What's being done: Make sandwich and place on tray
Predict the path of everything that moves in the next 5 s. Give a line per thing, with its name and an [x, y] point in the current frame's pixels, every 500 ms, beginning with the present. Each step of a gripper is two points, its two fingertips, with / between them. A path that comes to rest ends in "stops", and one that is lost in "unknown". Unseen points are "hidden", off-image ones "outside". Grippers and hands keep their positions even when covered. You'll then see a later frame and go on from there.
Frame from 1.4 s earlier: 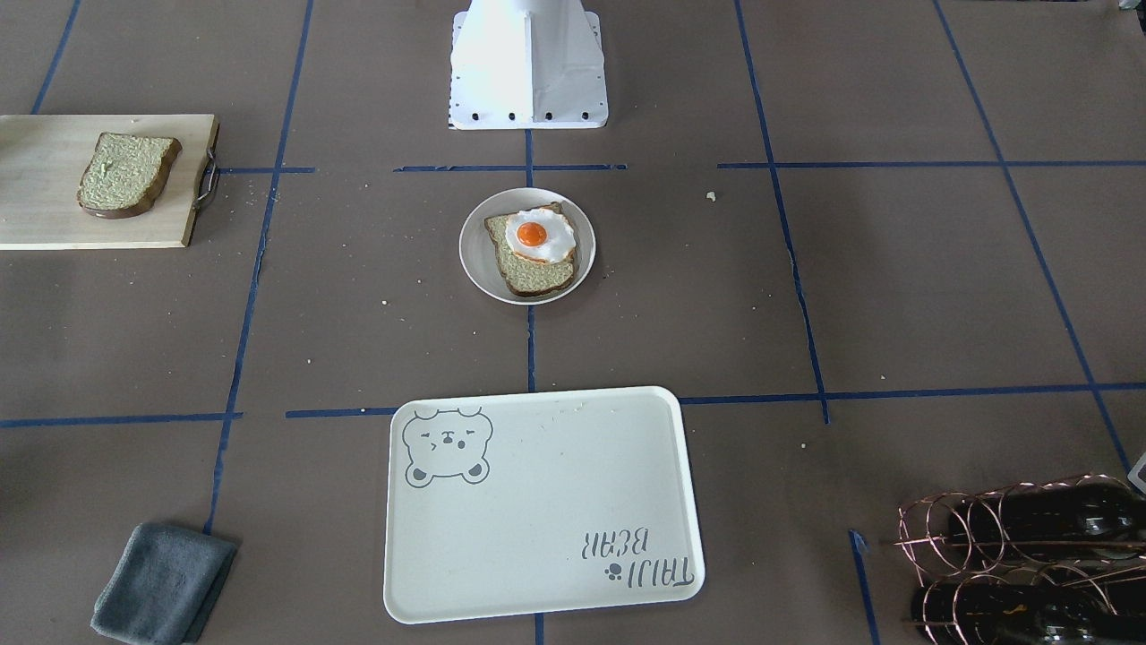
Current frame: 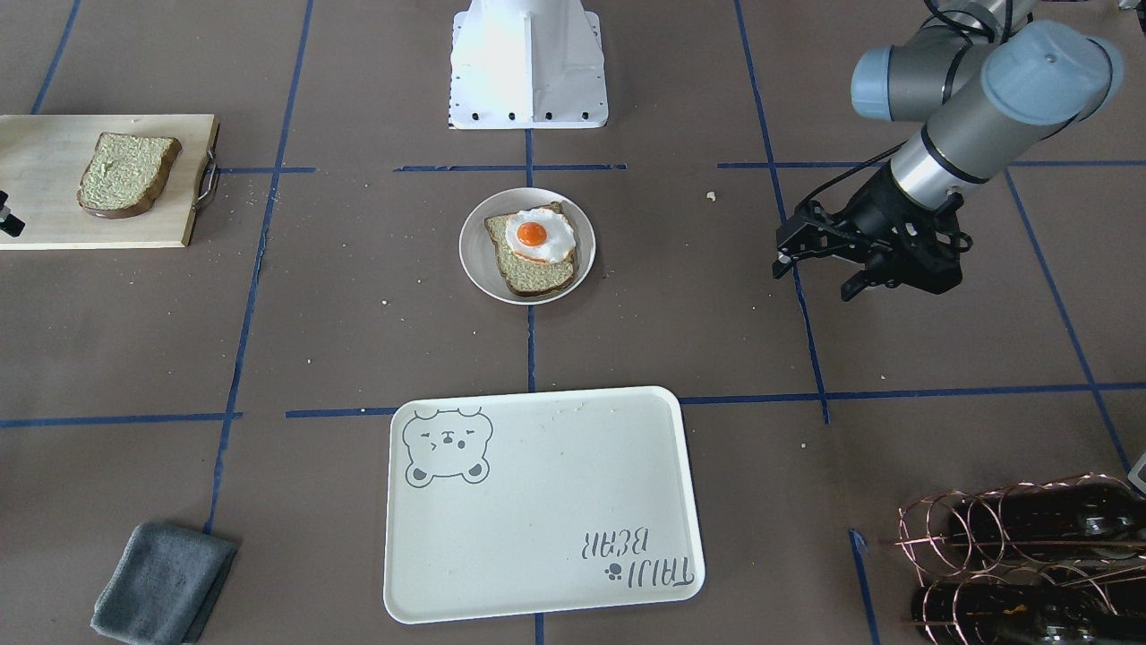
bread slice with dark crust: [129, 174] [129, 174] [129, 174] [129, 174] [127, 173] [129, 173] [137, 175] [234, 190] [336, 206] [437, 220] [521, 219]
robot's left gripper: [840, 296]/[777, 275] [768, 281]/[709, 264] [759, 280]/[699, 263] [757, 280]/[698, 264] [759, 281]/[699, 264] [762, 282]/[702, 266] stops
robot's right gripper: [21, 234]/outside [80, 173]/[27, 176] [110, 166]/[58, 167] [115, 166]/[70, 166] [109, 168]/[85, 168] [108, 169]/[94, 169] [115, 170]/[107, 170] [141, 170]/[134, 172] [228, 206]/[224, 207] [414, 214]/[409, 215] [496, 214]/[492, 216]

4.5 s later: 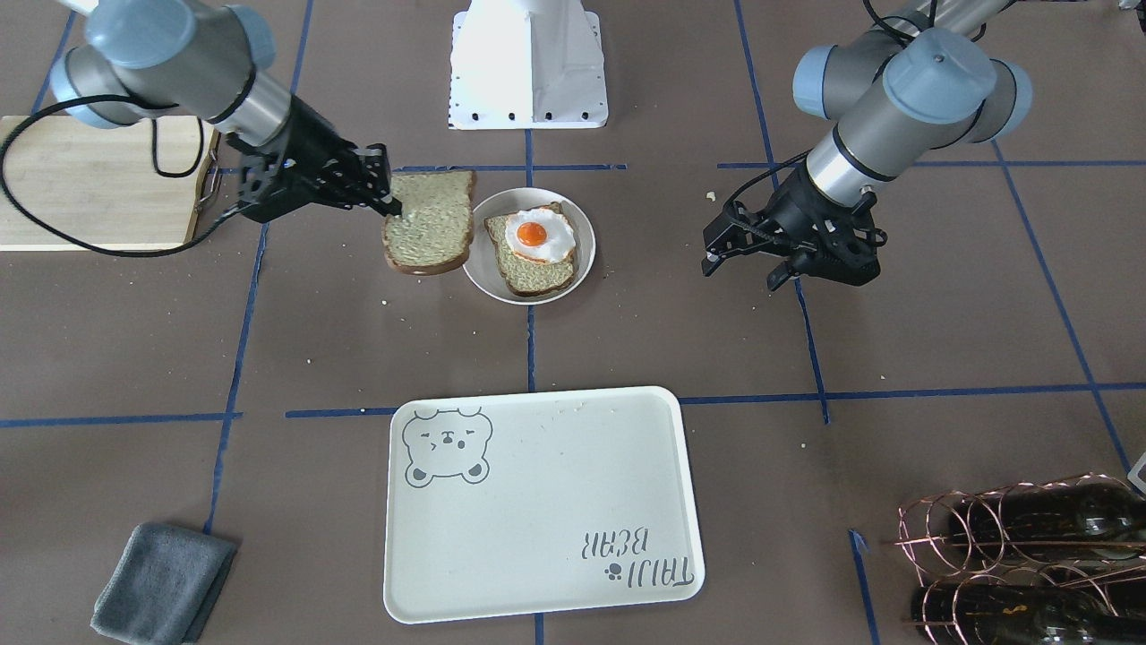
bread slice with dark crust: [430, 220] [520, 218] [528, 230] [532, 237] [532, 237] [532, 237] [532, 237] [521, 232] [512, 246] [527, 327] [542, 409]
round white plate: [526, 245] [526, 245] [526, 245] [526, 245] [526, 245] [526, 245] [526, 245] [517, 243] [508, 258] [524, 338] [540, 419]
bread slice with dark crust: [530, 251] [530, 251] [530, 251] [530, 251] [530, 251] [530, 251] [530, 251] [520, 248] [512, 261] [528, 340] [543, 419]
robot's left gripper: [764, 286]/[705, 272] [766, 287]/[707, 273] [765, 286]/[706, 273] [733, 276]/[675, 262] [643, 243]/[600, 235] [607, 236]/[579, 232] [593, 239]/[574, 236] [581, 239]/[577, 239] [564, 234]/[561, 234] [568, 273]/[565, 273] [581, 354]/[579, 355]
robot's right gripper: [401, 215]/[397, 216] [493, 213]/[489, 214] [505, 229]/[500, 231] [501, 237]/[462, 246] [428, 270]/[365, 275] [380, 278]/[314, 282] [370, 280]/[304, 284] [363, 278]/[296, 282] [337, 278]/[270, 282] [223, 268]/[153, 277] [57, 277]/outside

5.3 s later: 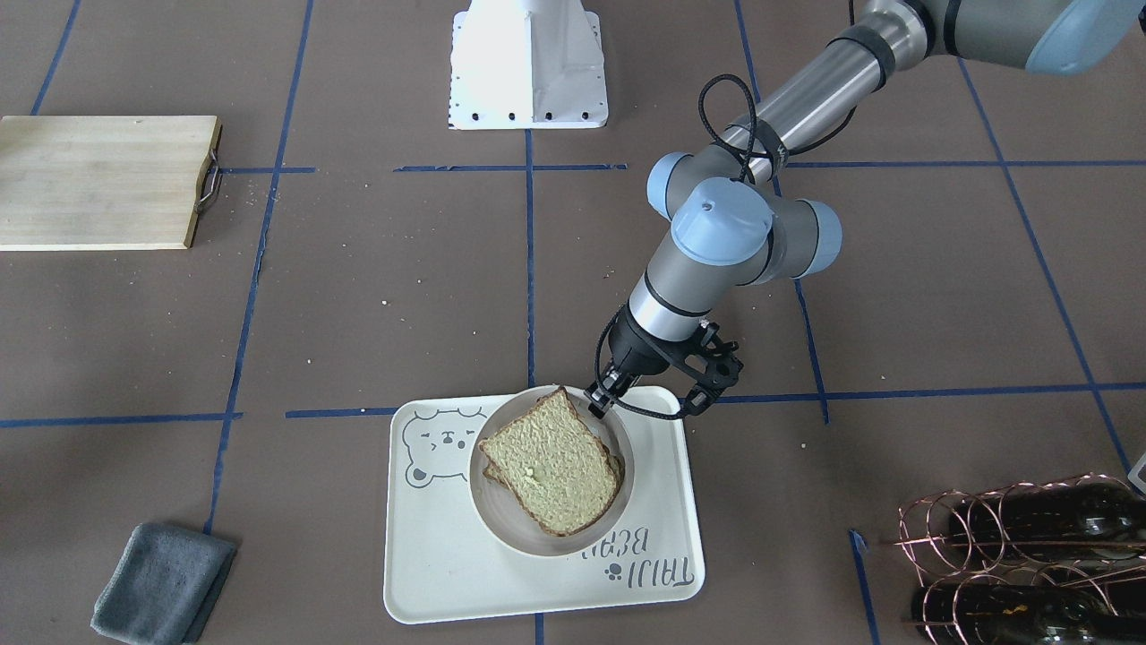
bread slice with dark crust: [552, 462] [558, 496] [557, 515] [555, 529] stops
round white plate: [550, 471] [557, 505] [556, 515] stops
bread slice with dark crust: [553, 471] [560, 504] [558, 513] stops
robot's left gripper: [597, 408]/[595, 410] [597, 443]/[595, 445] [621, 418]/[604, 433] [713, 383]/[665, 398] [888, 360]/[816, 361] outside/[1070, 318] outside outside outside outside outside

